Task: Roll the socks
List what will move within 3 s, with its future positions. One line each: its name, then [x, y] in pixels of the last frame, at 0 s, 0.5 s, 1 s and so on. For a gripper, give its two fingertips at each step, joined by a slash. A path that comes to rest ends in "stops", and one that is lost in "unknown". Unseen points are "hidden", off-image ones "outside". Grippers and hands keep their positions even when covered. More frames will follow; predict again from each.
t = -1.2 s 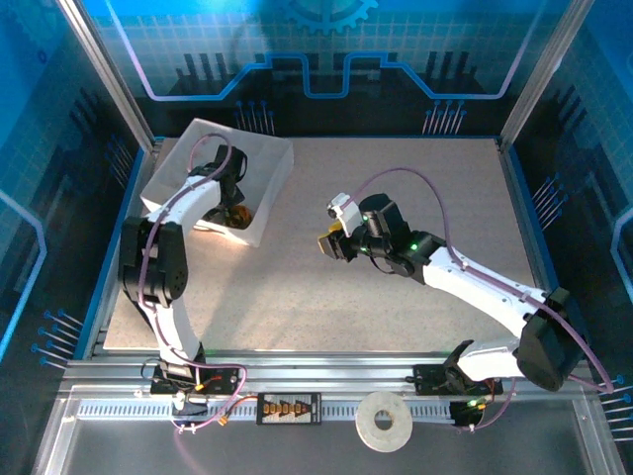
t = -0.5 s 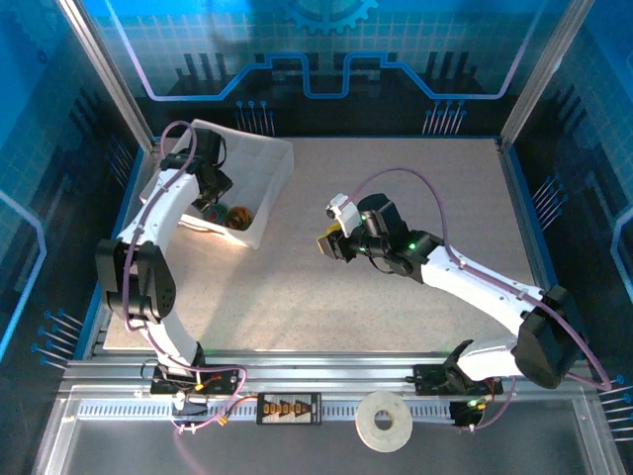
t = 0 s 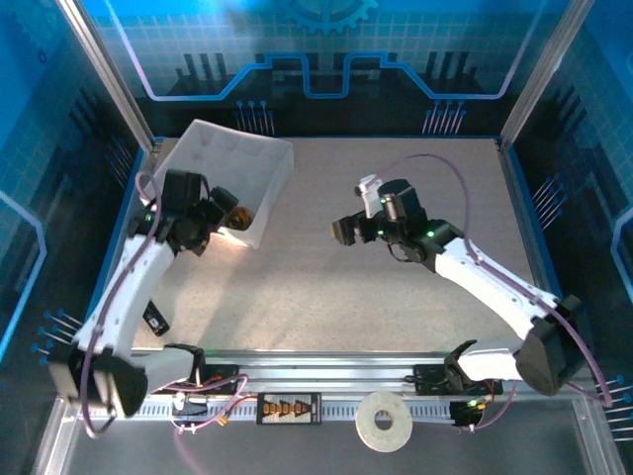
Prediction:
white plastic bin: [220, 182] [220, 182] [220, 182] [220, 179] [220, 176] [221, 173] [223, 169]
teal rolled sock: hidden hidden [216, 214] [216, 210] [216, 206] [219, 202] [224, 197]
brown rolled sock: [237, 218] [237, 218] [237, 218] [237, 214] [238, 211] [243, 206] [247, 200]
robot's left gripper: [204, 233]/[229, 204] [166, 280]/[201, 261] [166, 265]/[200, 250] [180, 241]/[213, 231] [173, 239]/[206, 228] [192, 224]/[226, 219] [194, 219]/[227, 215]
robot's right gripper: [338, 219]/[370, 207] [417, 240]/[454, 235] [406, 224]/[440, 218] [412, 224]/[446, 222] stops

